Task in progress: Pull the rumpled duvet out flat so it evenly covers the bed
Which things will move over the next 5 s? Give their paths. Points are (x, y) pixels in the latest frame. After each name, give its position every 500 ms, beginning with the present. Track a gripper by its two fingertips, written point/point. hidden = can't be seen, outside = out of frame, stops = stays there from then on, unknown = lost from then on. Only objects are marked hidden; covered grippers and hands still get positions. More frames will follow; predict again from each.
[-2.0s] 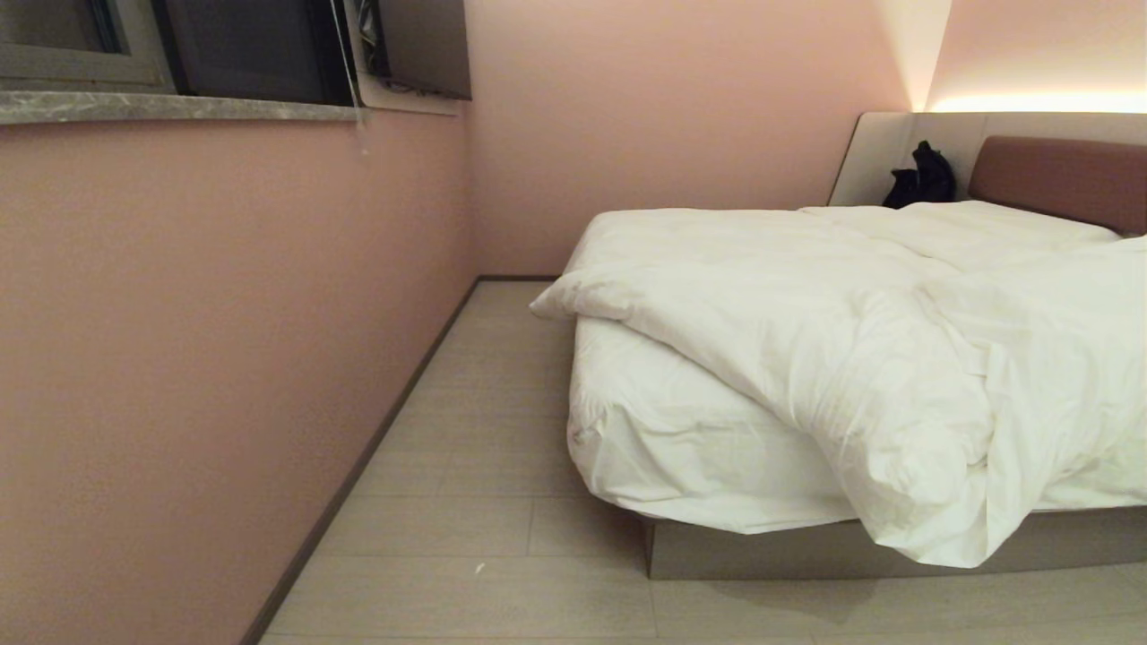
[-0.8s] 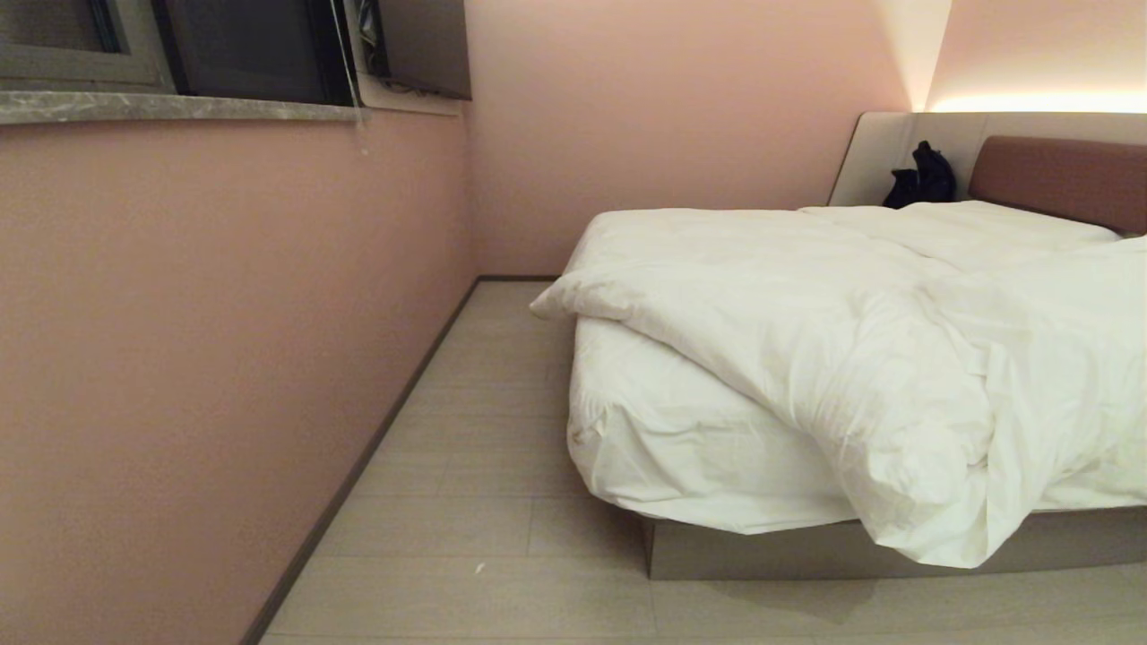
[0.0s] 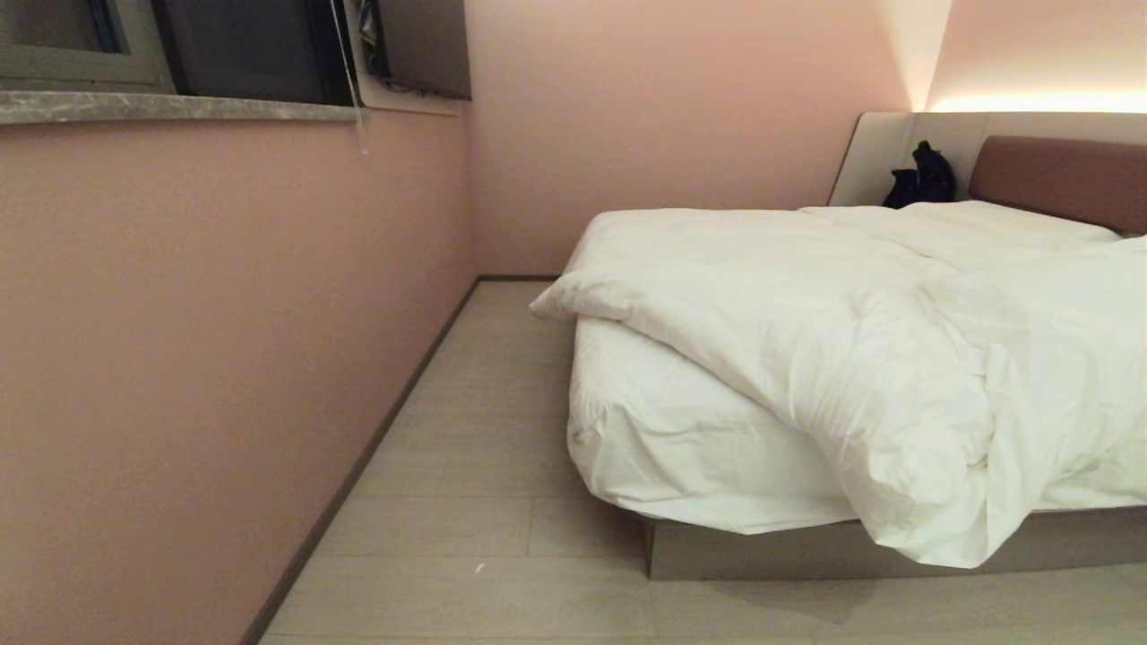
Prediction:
white duvet: (867, 330) (867, 330) (868, 331) (878, 341) (897, 363) (909, 375) (910, 376) (907, 377) (886, 379) (855, 384) (818, 387)

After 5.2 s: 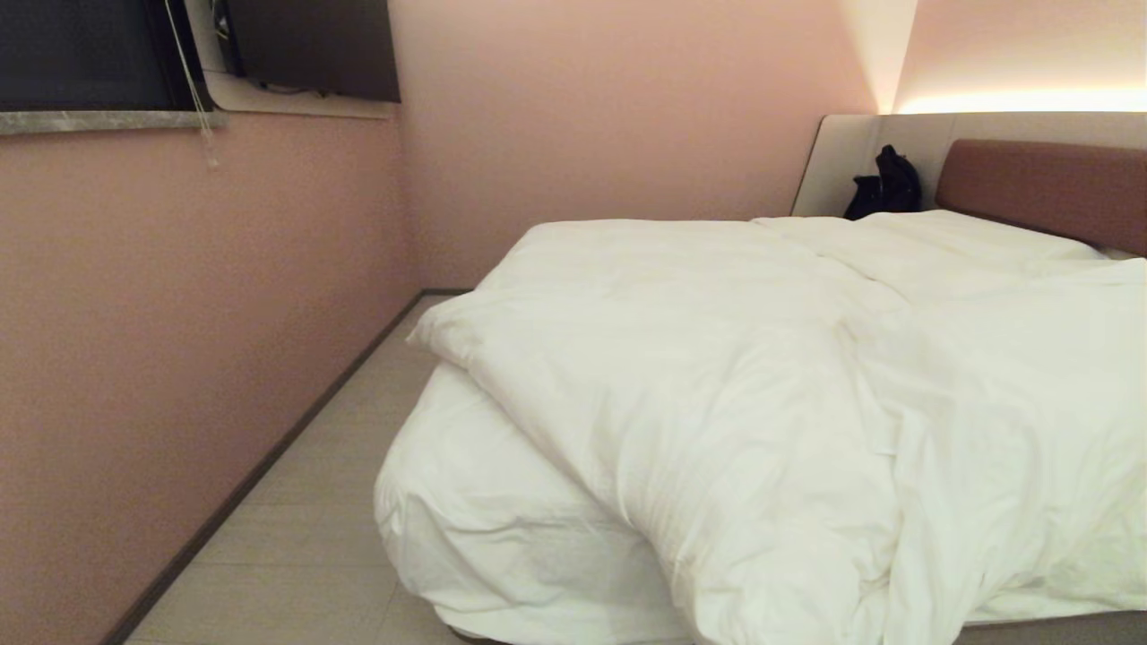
white duvet: (803, 389) (761, 393) (732, 397) stops
robot's left gripper: outside outside outside outside outside outside outside (77, 566)/(80, 568) (249, 391)/(252, 392) (394, 360)/(397, 361) (479, 370)/(481, 371)

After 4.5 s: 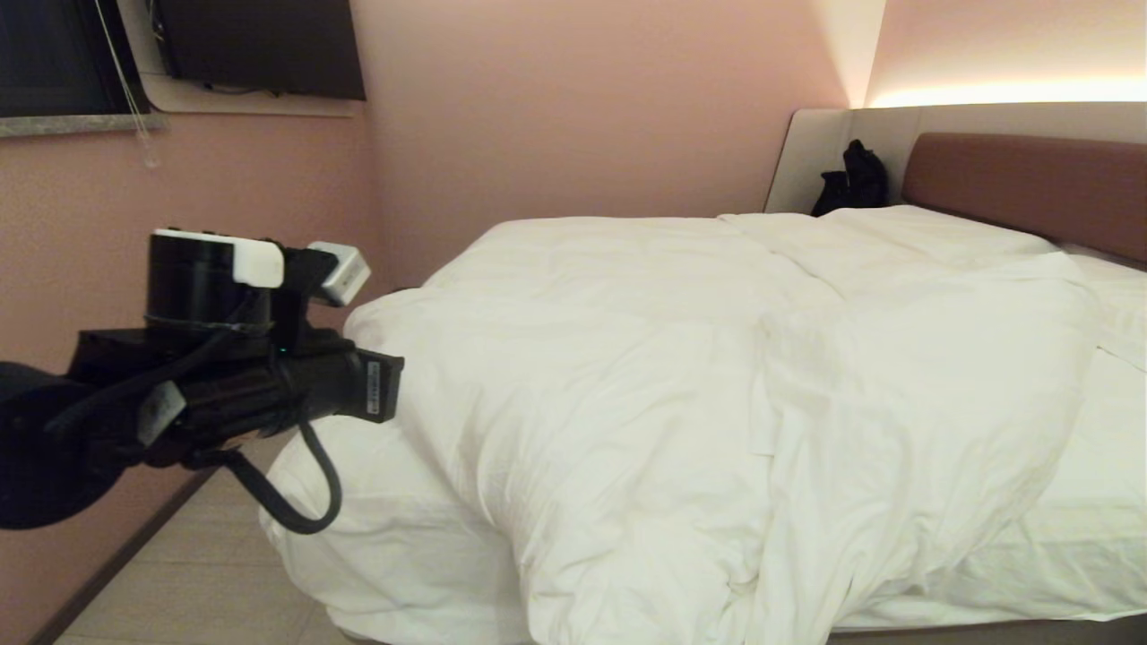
robot's left gripper: (401, 359)/(403, 360) (484, 373)/(486, 374) (537, 377)/(540, 378) (574, 396)/(576, 398) (600, 404)/(609, 408) (594, 403)/(644, 428) (600, 407)/(663, 443) (605, 423)/(670, 466) (599, 424)/(661, 469) (591, 420)/(650, 463) (571, 416)/(628, 457)

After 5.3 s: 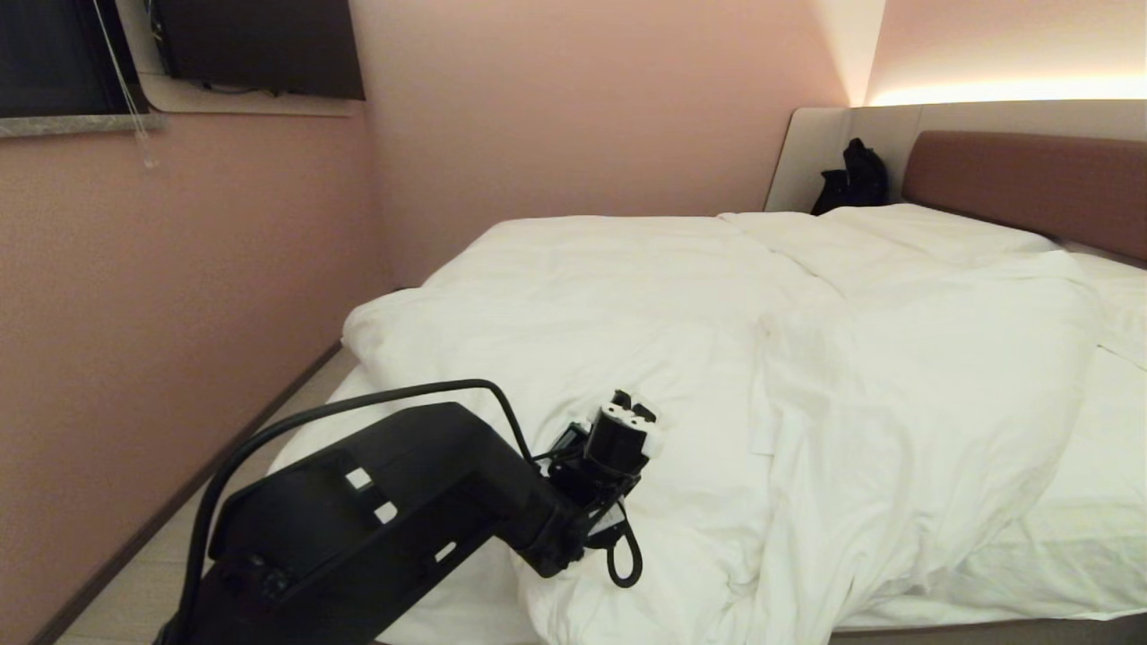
white duvet: (726, 398) (724, 398) (719, 402) (714, 406) (708, 412) stops
robot's left gripper: (577, 423)/(612, 447) (591, 428)/(594, 430) (551, 433)/(555, 436) (477, 476)/(481, 479) (435, 530)/(439, 533) (407, 563)/(412, 566) (396, 592)/(400, 596) (388, 609)/(403, 624) (389, 567)/(443, 608) (424, 484)/(501, 528) (478, 432)/(527, 456)

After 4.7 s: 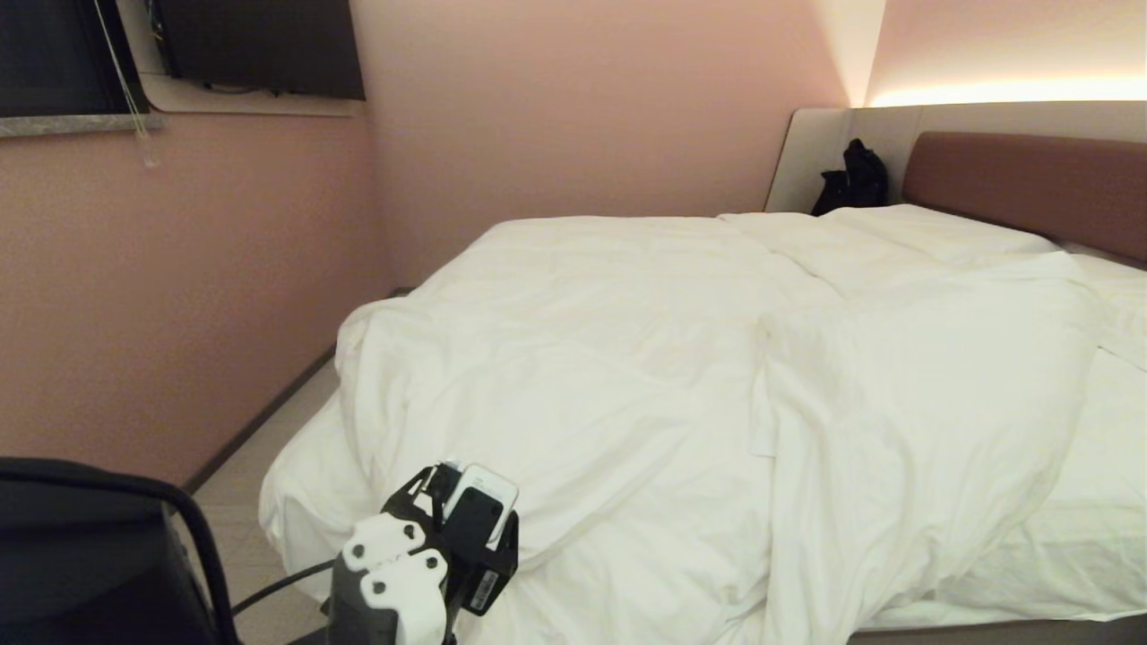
robot's left gripper: (433, 468)/(515, 512) (508, 414)/(537, 428) (576, 375)/(578, 376) (613, 376)/(615, 377) (661, 390)/(663, 392) (686, 411)/(688, 413) (673, 411)/(701, 438) (652, 410)/(691, 452) (632, 406)/(673, 451) (607, 399)/(647, 443) (594, 393)/(634, 437)

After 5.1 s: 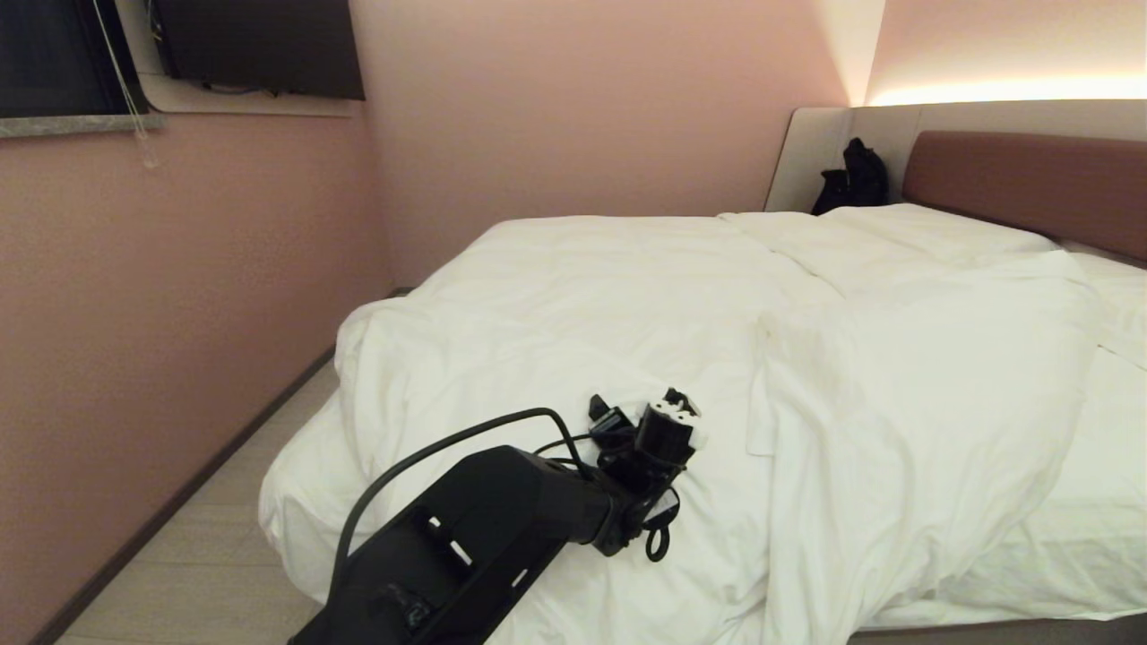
white duvet: (701, 417) (701, 417) (701, 417) (701, 417) (699, 417) (695, 417) (688, 417) (682, 417) (670, 422) (652, 424) (631, 424)
robot's left gripper: (594, 393)/(634, 437) (596, 397)/(628, 431) (610, 412)/(612, 415) (606, 410)/(608, 413) (576, 414)/(578, 417) (477, 423)/(480, 425) (405, 434)/(409, 437) (346, 436)/(350, 438) (287, 407)/(292, 409) (187, 405)/(193, 407) (97, 407)/(105, 408)

